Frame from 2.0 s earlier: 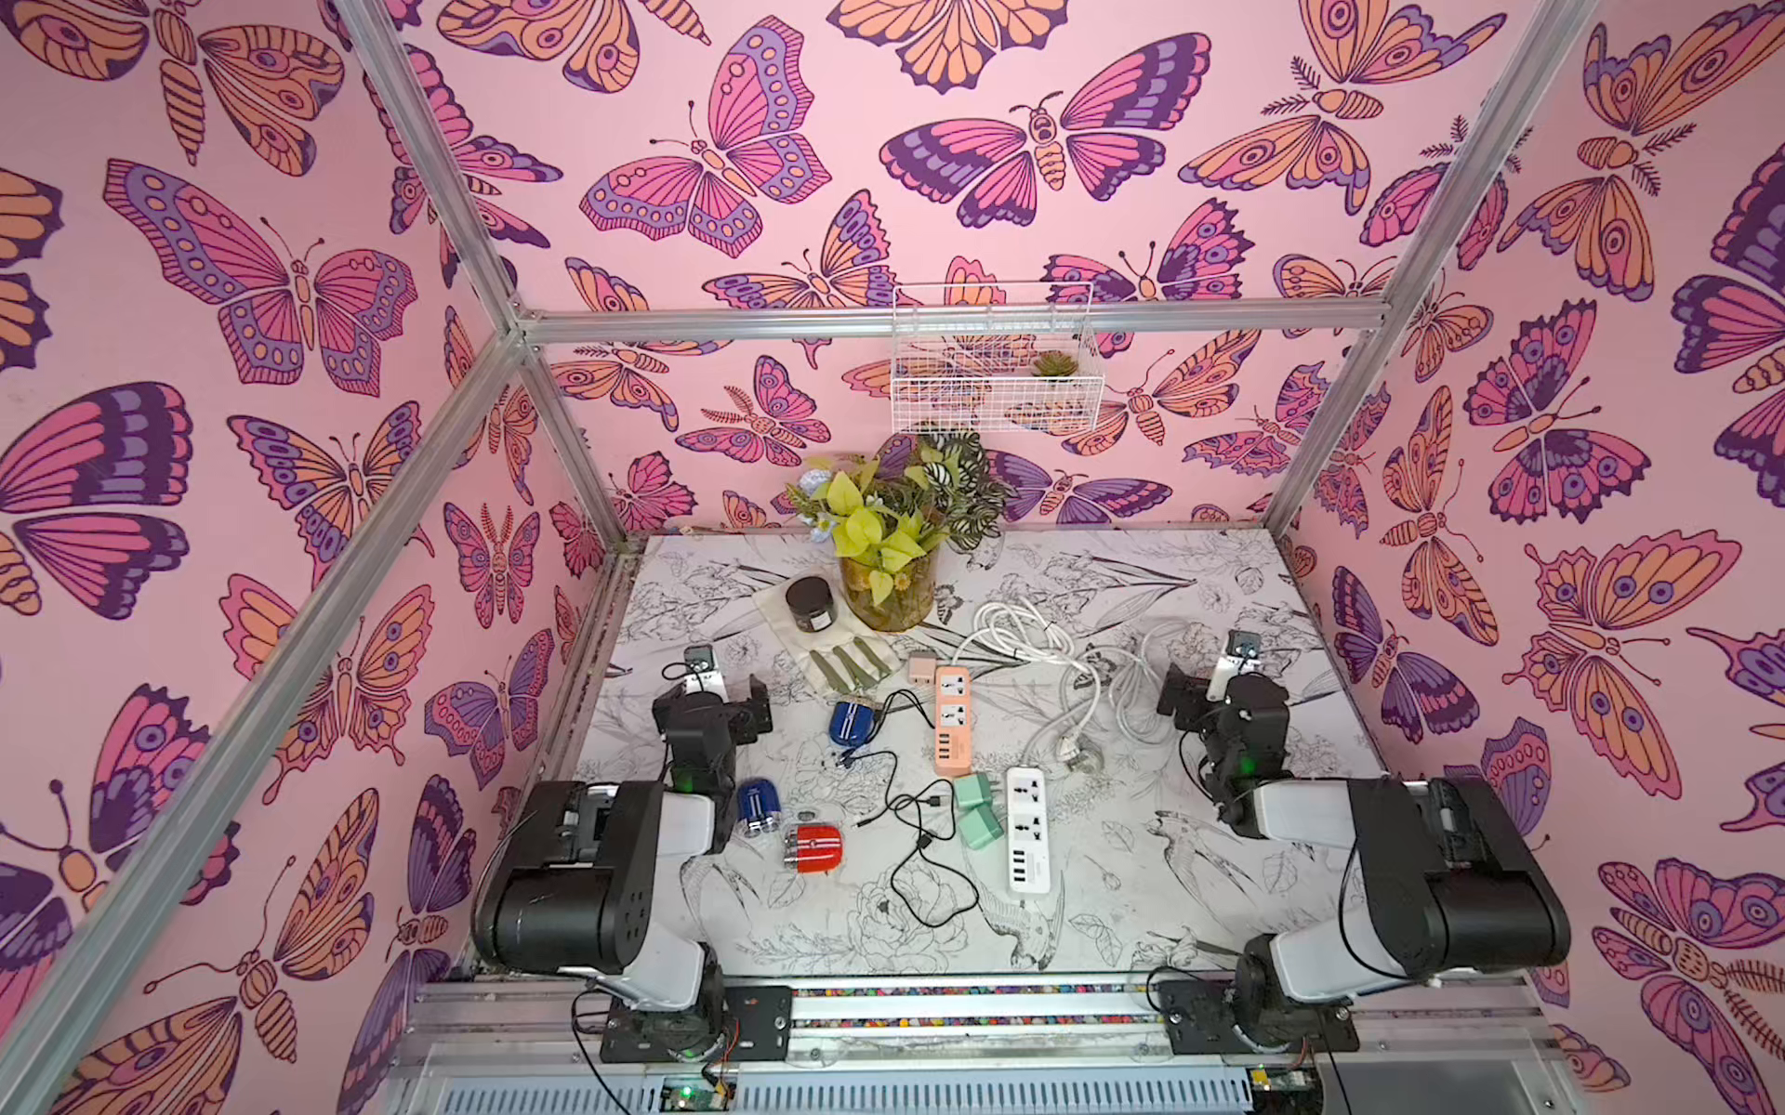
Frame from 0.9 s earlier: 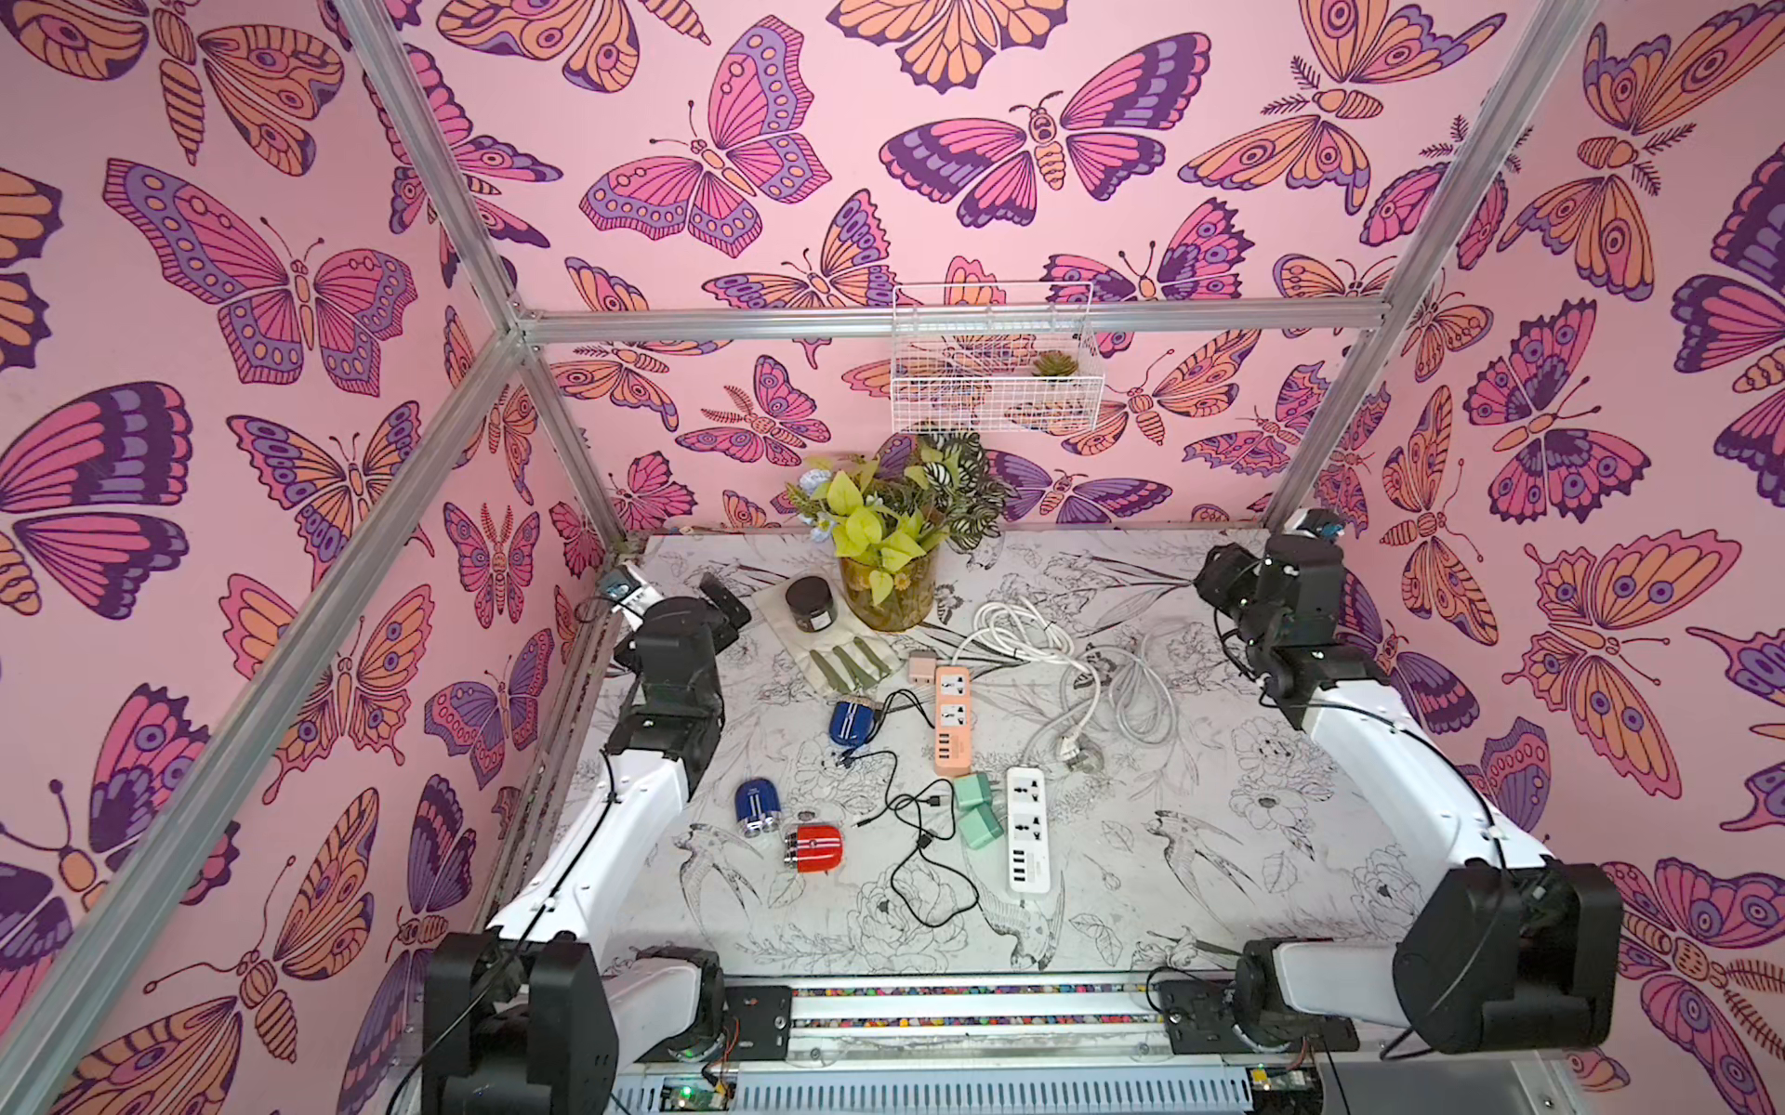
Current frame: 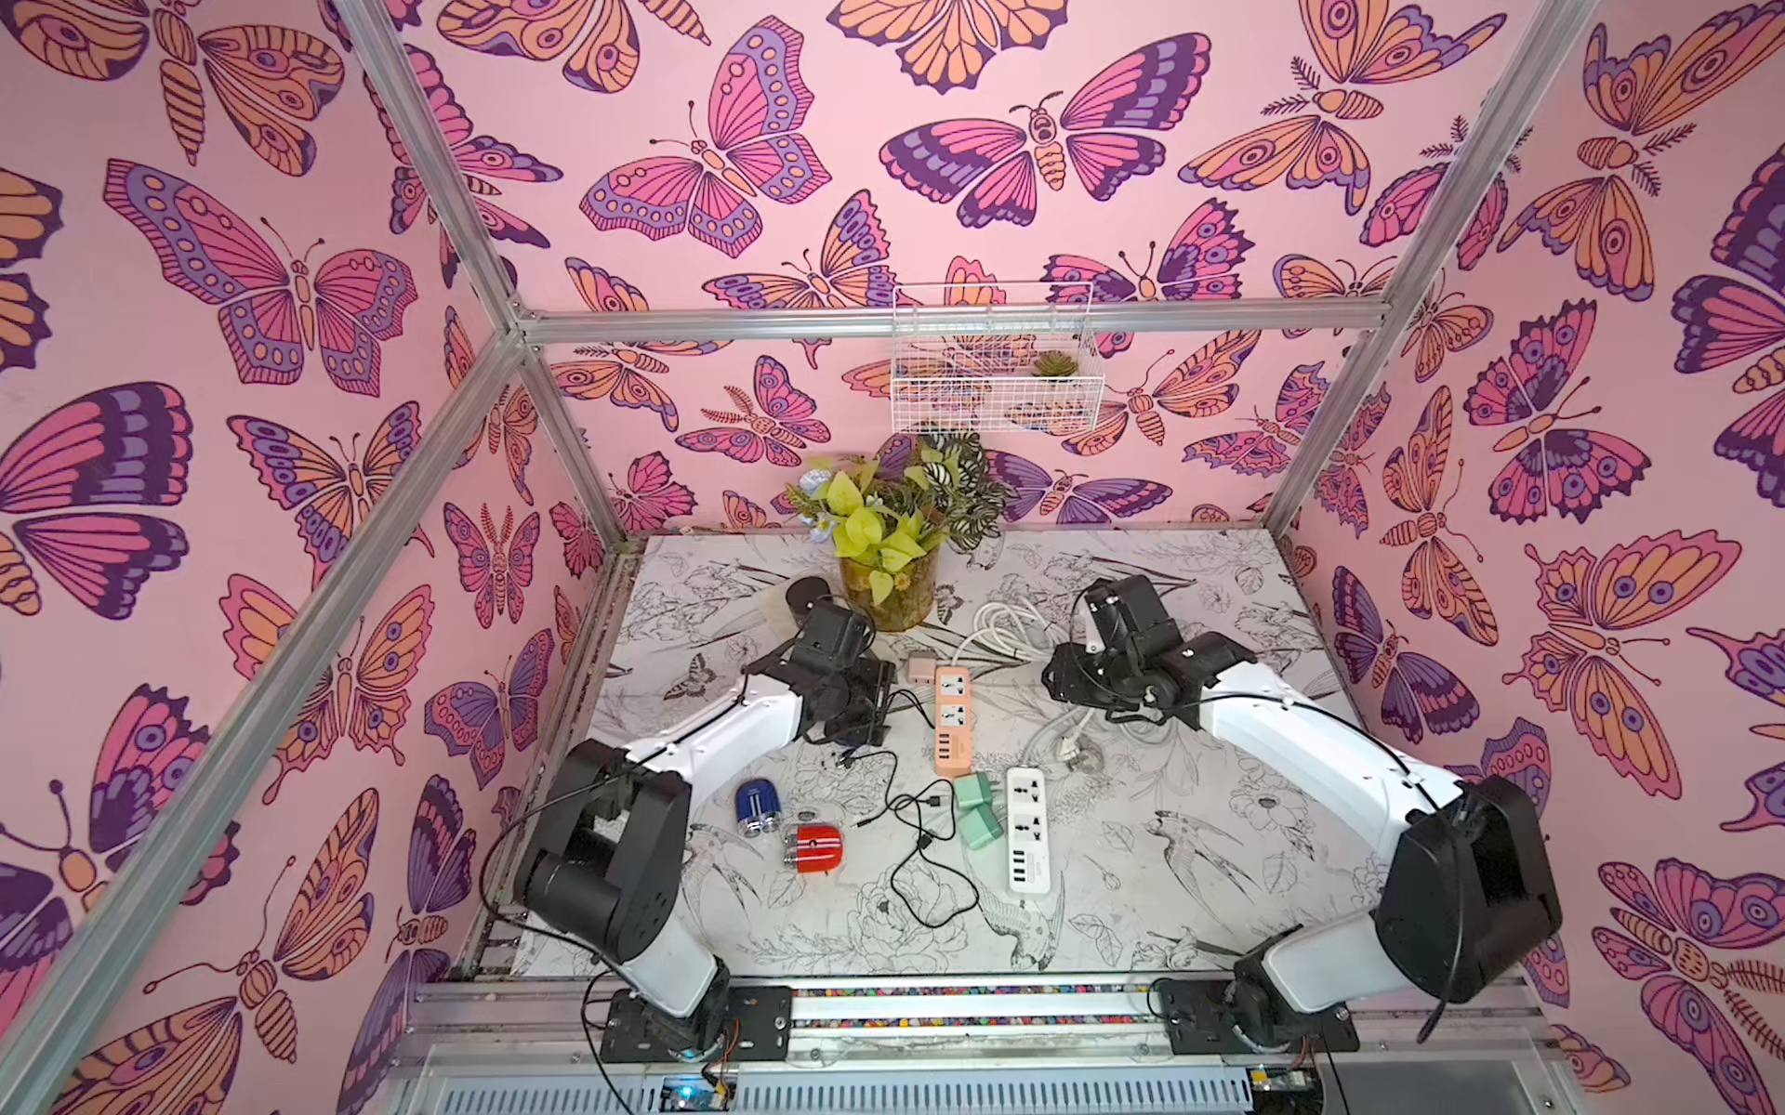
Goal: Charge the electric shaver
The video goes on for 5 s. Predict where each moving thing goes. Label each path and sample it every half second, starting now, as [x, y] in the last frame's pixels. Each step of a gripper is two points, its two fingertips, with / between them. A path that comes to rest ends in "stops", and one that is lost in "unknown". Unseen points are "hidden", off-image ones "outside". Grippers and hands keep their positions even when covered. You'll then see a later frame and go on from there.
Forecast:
black charging cable: [901, 705] [900, 702] [899, 699] [890, 695] [904, 684] [937, 663] [943, 669] [941, 675] [938, 679] [946, 694] [955, 695]
robot's left gripper: [889, 726]/[896, 683] [912, 713]/[919, 682] [908, 705]/[908, 703] [895, 662]/[896, 660] [912, 634]/[913, 633] [929, 631]/[930, 631] [937, 619]/[937, 619] [940, 611]/[940, 610] [942, 615]/[942, 615] [952, 632]/[952, 632] [933, 644]/[944, 641]
robot's right gripper: [1043, 675]/[1074, 681] [1041, 679]/[1071, 685] [1032, 685]/[1060, 692] [1001, 671]/[1026, 681] [959, 637]/[977, 660] [983, 580]/[995, 609] [935, 584]/[941, 624] [925, 591]/[924, 635] [908, 612]/[908, 663] [903, 617]/[902, 628] [936, 588]/[936, 590]

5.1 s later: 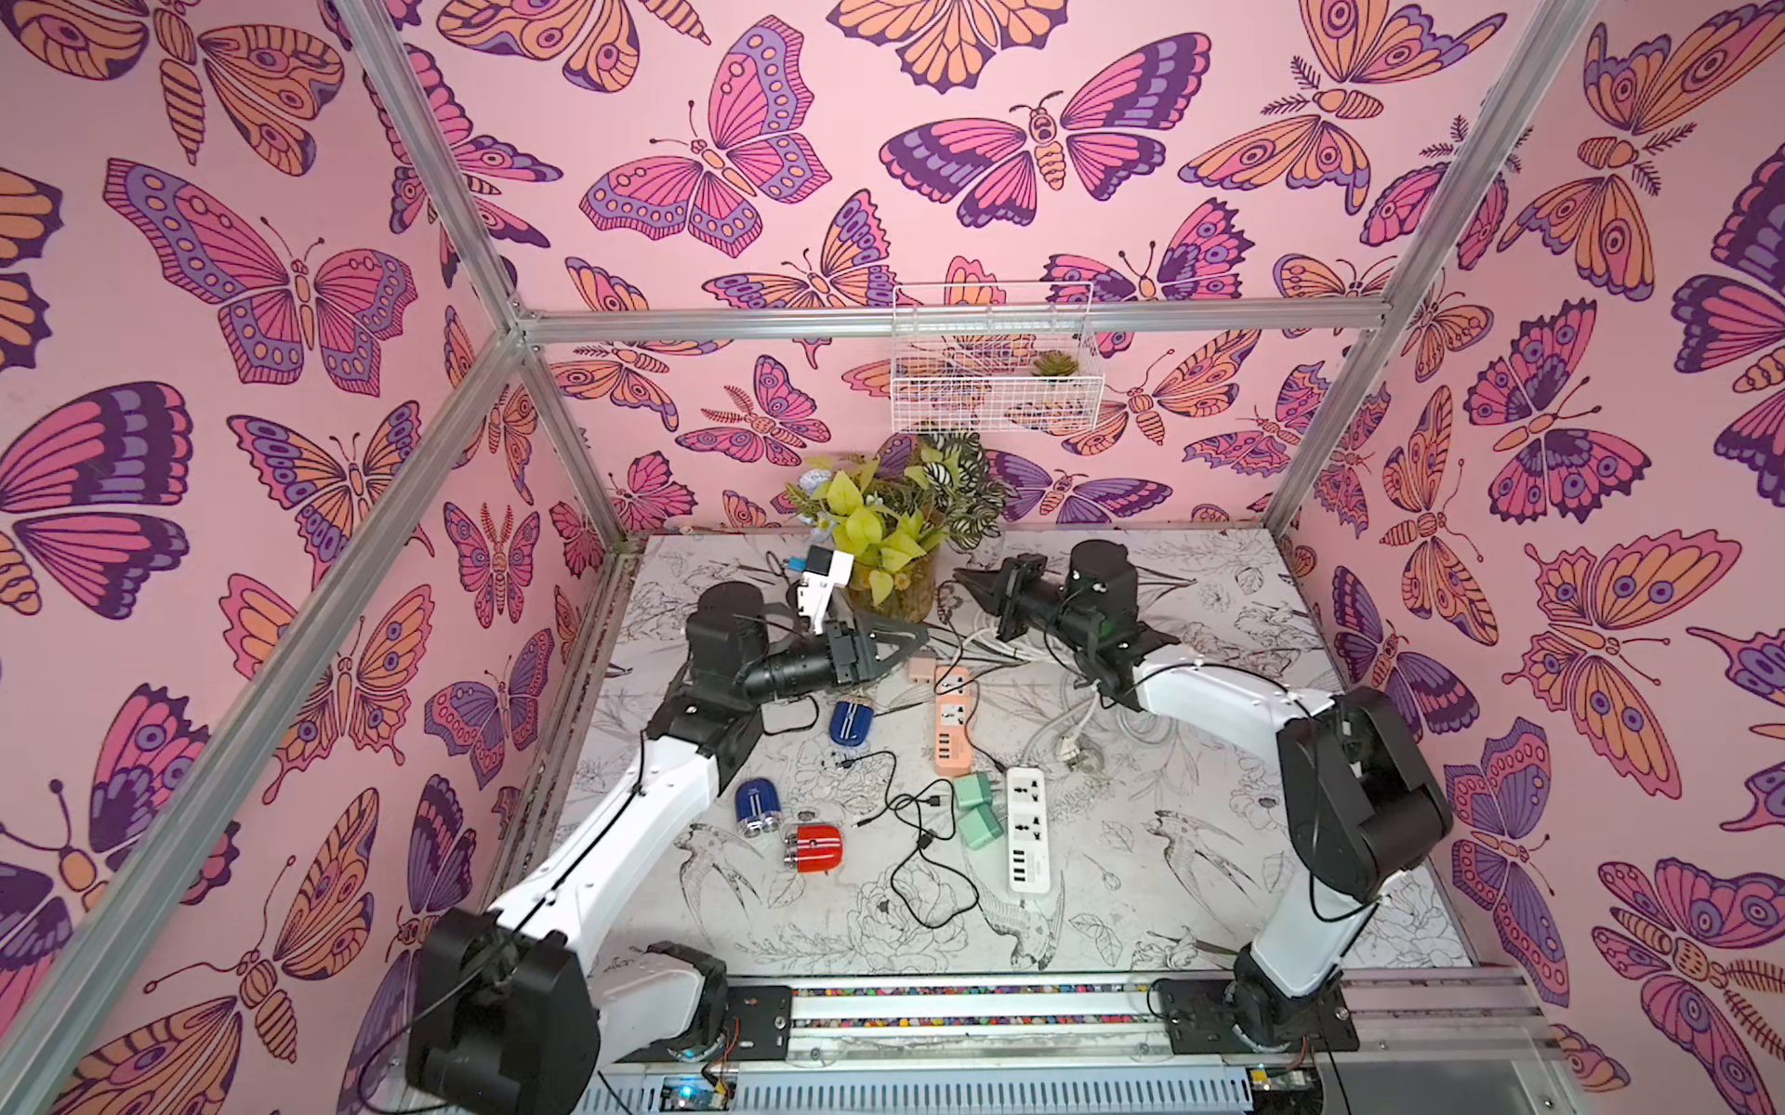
robot's left gripper: [912, 645]/[928, 635] [947, 632]/[942, 583] [960, 629]/[952, 592] [947, 622]/[946, 614] [931, 617]/[931, 615] [916, 613]/[916, 611] [917, 609]/[917, 608] [922, 601]/[922, 600] [924, 603]/[923, 601] [949, 643]/[941, 603] [972, 631]/[971, 608]
robot's right gripper: [955, 569]/[955, 571] [981, 533]/[981, 534] [953, 563]/[953, 563] [940, 580]/[941, 580] [942, 581]/[951, 584] [1027, 578]/[1029, 609] [978, 615]/[972, 652] [963, 613]/[958, 637] [963, 620]/[962, 623] stops

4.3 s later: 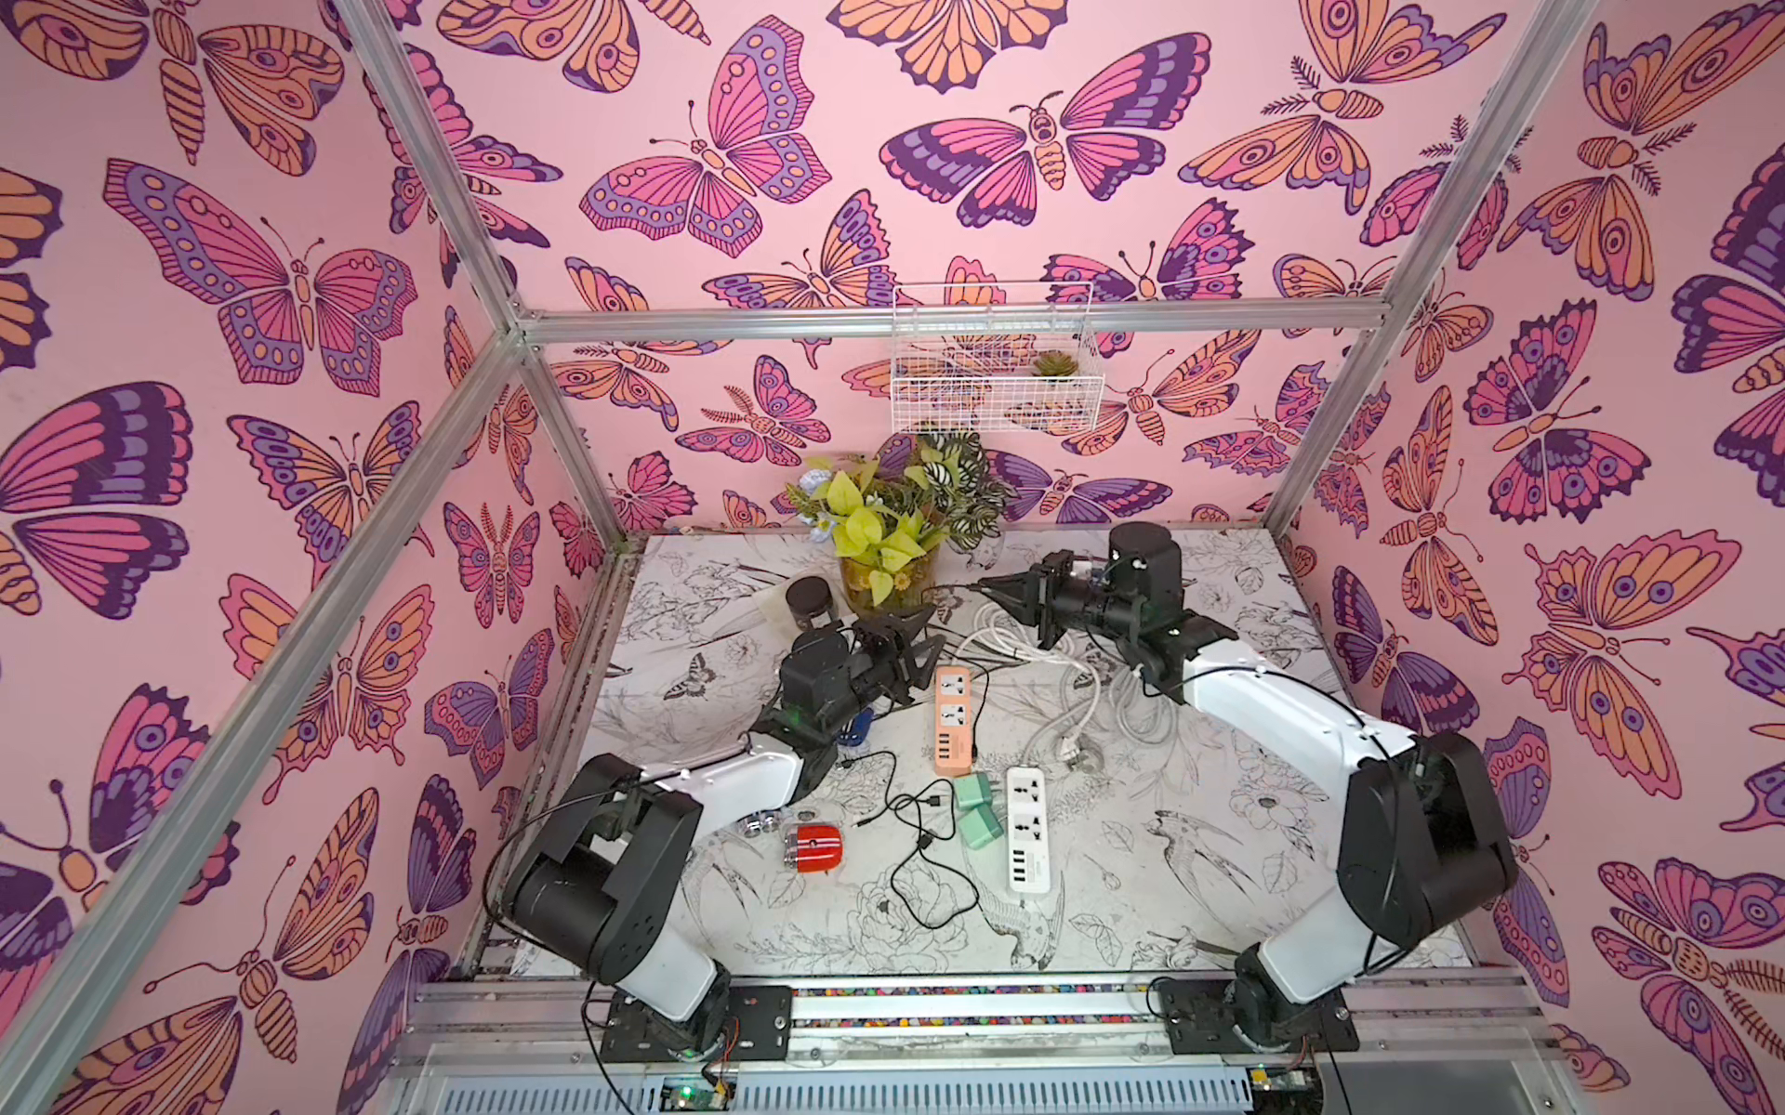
pink USB charger adapter: hidden hidden hidden hidden hidden [920, 669] hidden hidden hidden hidden [940, 585]
black charging cable: [973, 686] [975, 683] [976, 681] [969, 685] [958, 694] [945, 709] [932, 733] [918, 756] [923, 748] [933, 733] [943, 717]
robot's left gripper: [945, 638]/[937, 606] [963, 637]/[958, 598] [971, 624]/[971, 619] [973, 624]/[973, 617] [971, 628]/[971, 623] [869, 674]/[868, 669] [829, 706]/[829, 701] [825, 711]/[825, 707] [825, 715]/[826, 711] [848, 667]/[848, 662] [883, 623]/[882, 619]
robot's right gripper: [979, 583]/[979, 586] [973, 626]/[974, 629] [972, 615]/[973, 618] [970, 611]/[970, 614] [972, 612]/[973, 623] [932, 636]/[958, 650] [906, 646]/[943, 652] [899, 657]/[934, 661] [910, 658]/[935, 665] [945, 589]/[951, 615] [951, 565]/[944, 590]

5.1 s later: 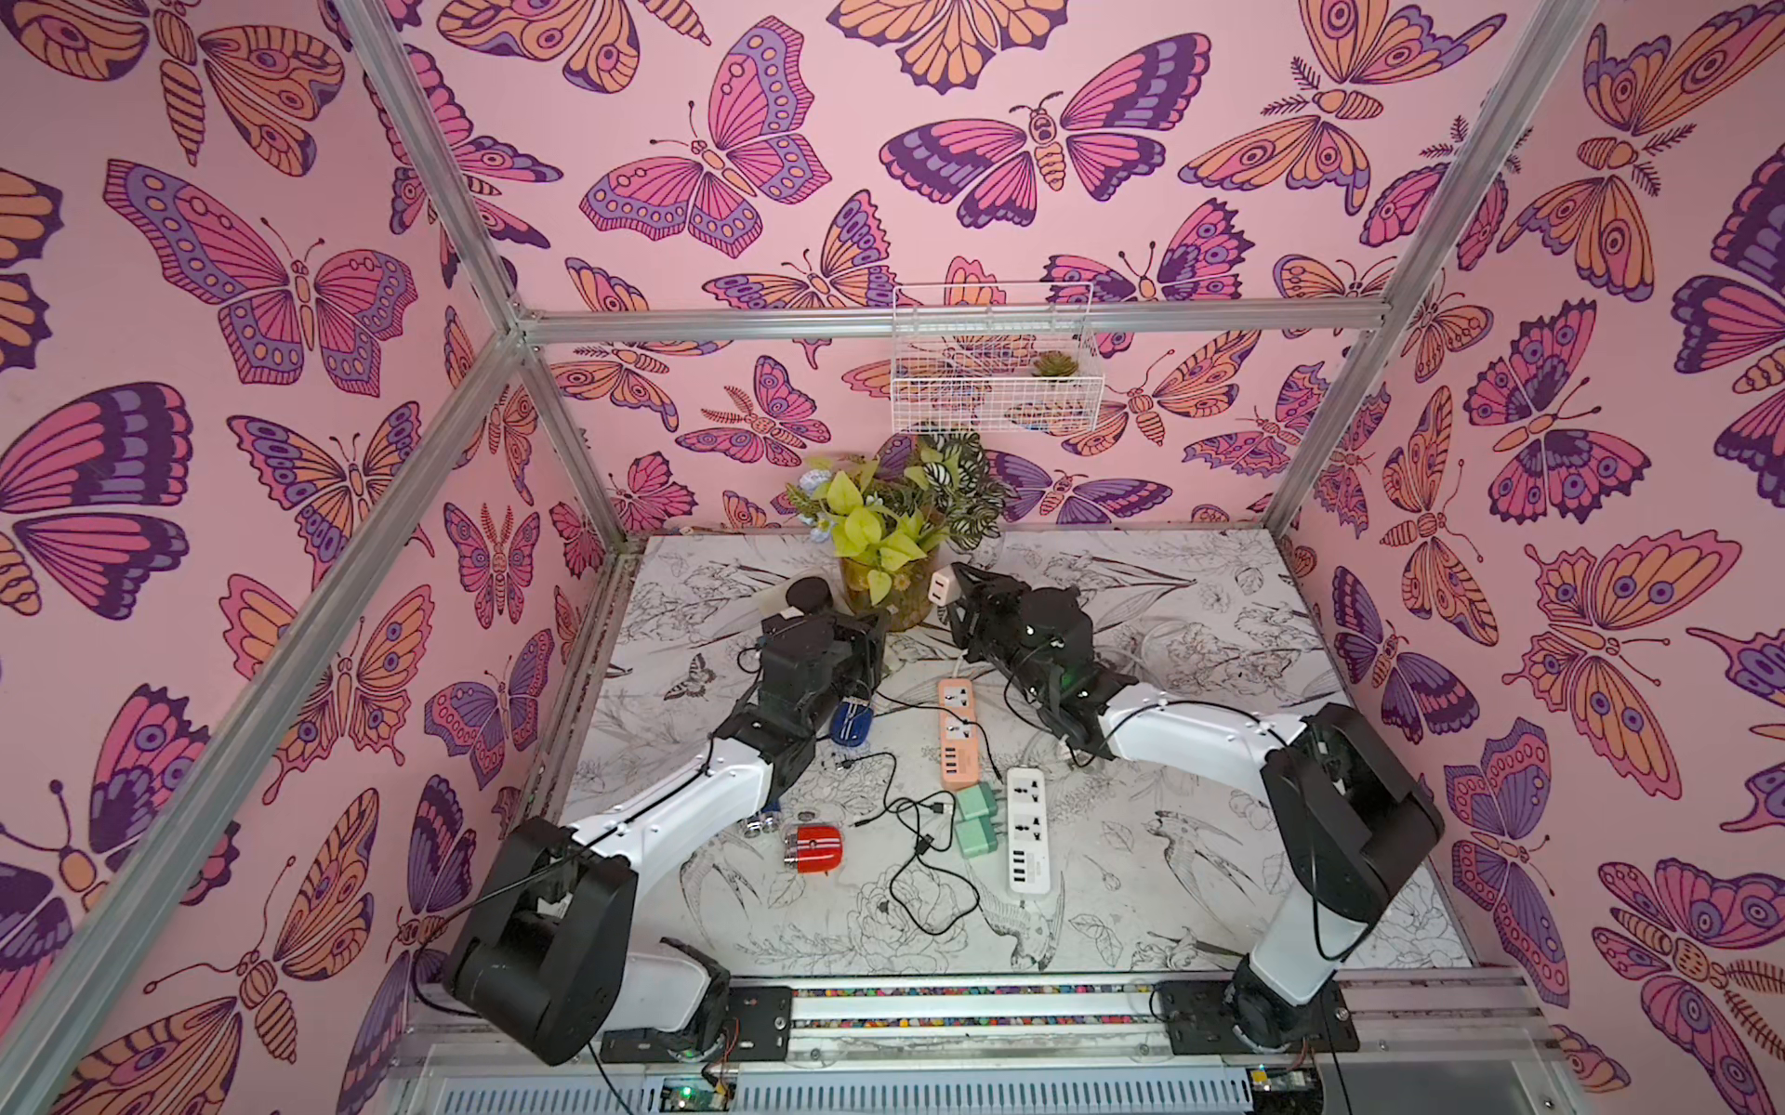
robot's left gripper: [885, 616]/[885, 612] [917, 602]/[917, 598] [923, 599]/[924, 595] [918, 601]/[919, 597] [919, 597]/[920, 594] [919, 601]/[920, 597] [917, 602]/[918, 598] [920, 603]/[920, 599] [932, 603]/[933, 600] stops

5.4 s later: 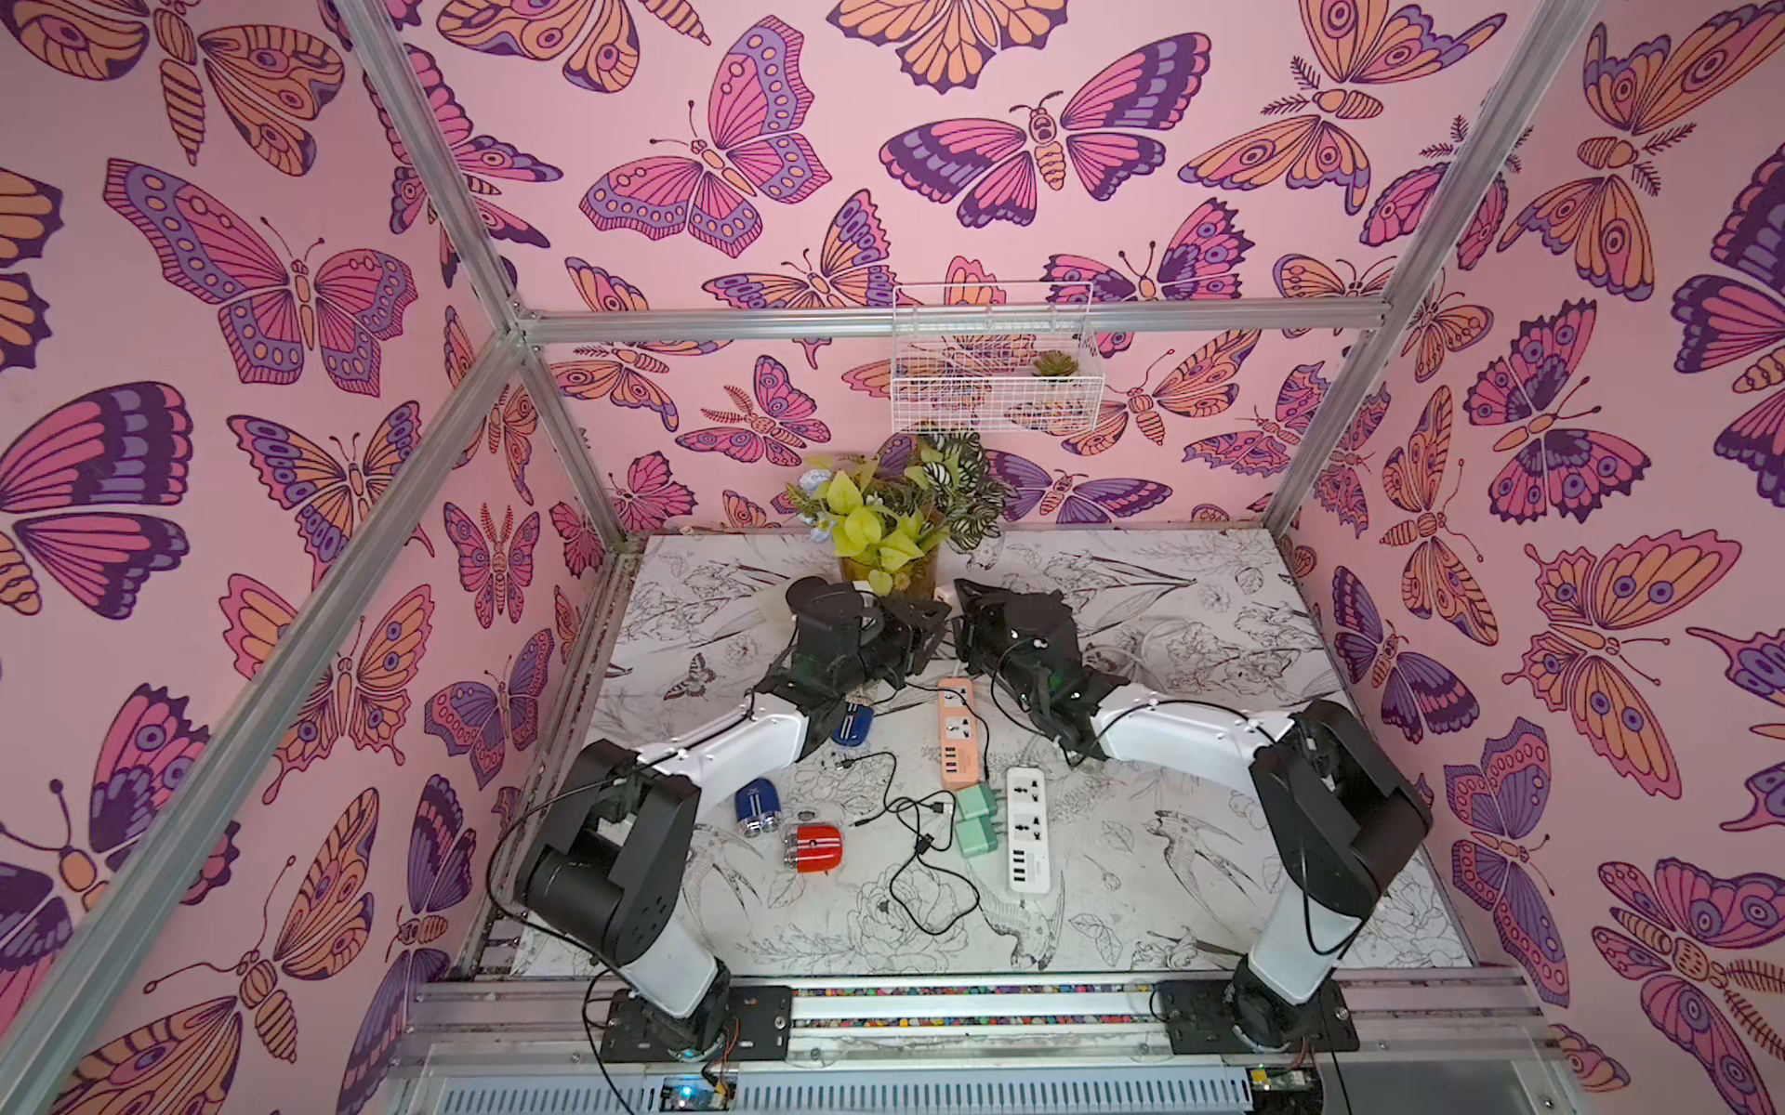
pink USB charger adapter: [946, 599] [951, 606] [957, 613] [948, 615] [930, 614] [899, 604] [843, 577] [889, 619] [935, 661] [963, 686] [964, 687]
black charging cable: [957, 700] [957, 702] [957, 704] [948, 705] [934, 703] [898, 697] [803, 681] [845, 698] [887, 715] [912, 725] [914, 726]
robot's left gripper: [948, 628]/[953, 608] [927, 655]/[947, 625] [907, 653]/[951, 646] [940, 635]/[969, 635] [949, 633]/[966, 633] [874, 620]/[892, 615] [862, 612]/[879, 605] [946, 670]/[964, 666] [963, 687]/[981, 684] stops
robot's right gripper: [955, 580]/[951, 606] [966, 579]/[965, 606] [963, 591]/[961, 621] [958, 601]/[956, 632] [958, 606]/[955, 637] [1048, 597]/[1058, 637] [1042, 603]/[1060, 633] [1047, 636]/[1076, 656] [1058, 667]/[1092, 680] stops

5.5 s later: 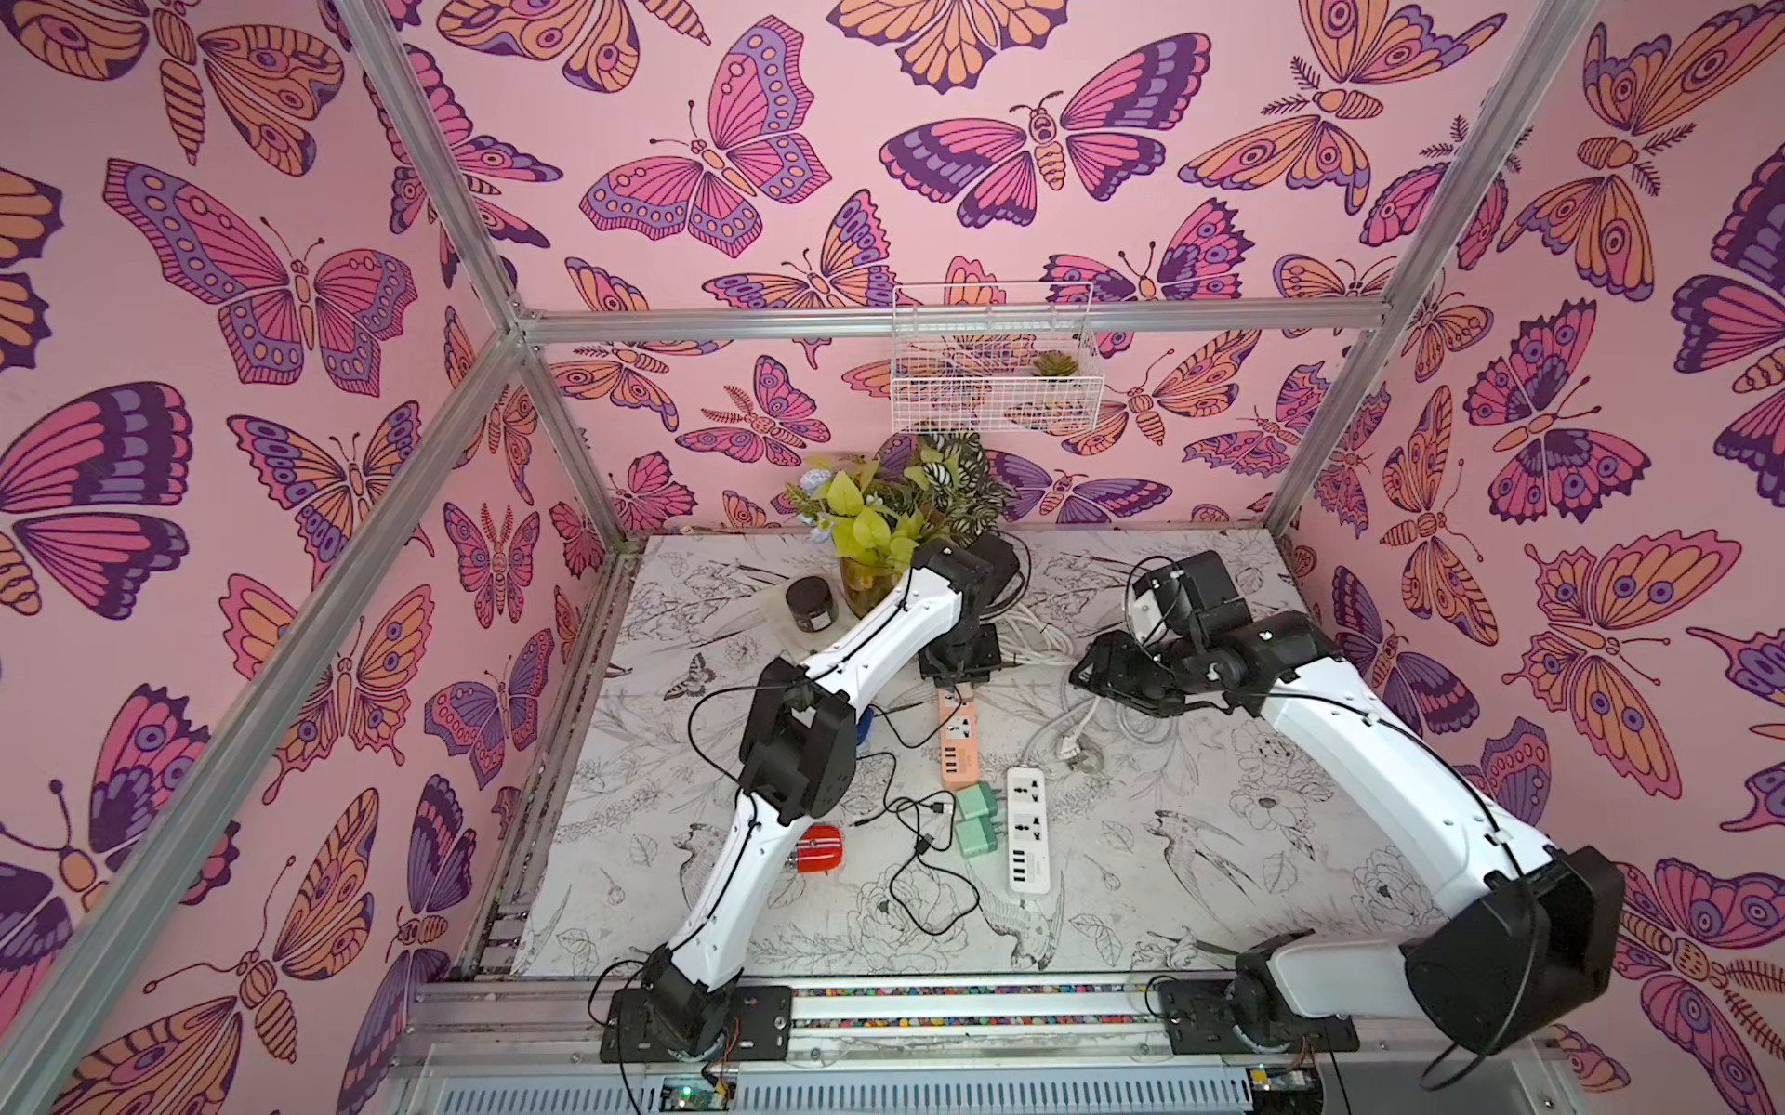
robot's left gripper: [959, 690]/[977, 688] [959, 689]/[977, 686] [956, 694]/[974, 692] [955, 695]/[973, 694] [957, 694]/[976, 693] [947, 658]/[993, 649] [793, 764]/[797, 728] [806, 762]/[796, 730] [804, 754]/[801, 747] [815, 689]/[814, 686] [873, 649]/[873, 646]
robot's right gripper: [1072, 676]/[1106, 690] [1071, 676]/[1105, 690] [1070, 678]/[1103, 692] [1069, 680]/[1102, 694] [1069, 681]/[1102, 696] [1071, 677]/[1106, 693] [1020, 677]/[1054, 688] [1014, 677]/[1048, 687] [1019, 677]/[1053, 686] [1002, 673]/[1031, 687] [912, 638]/[918, 676]

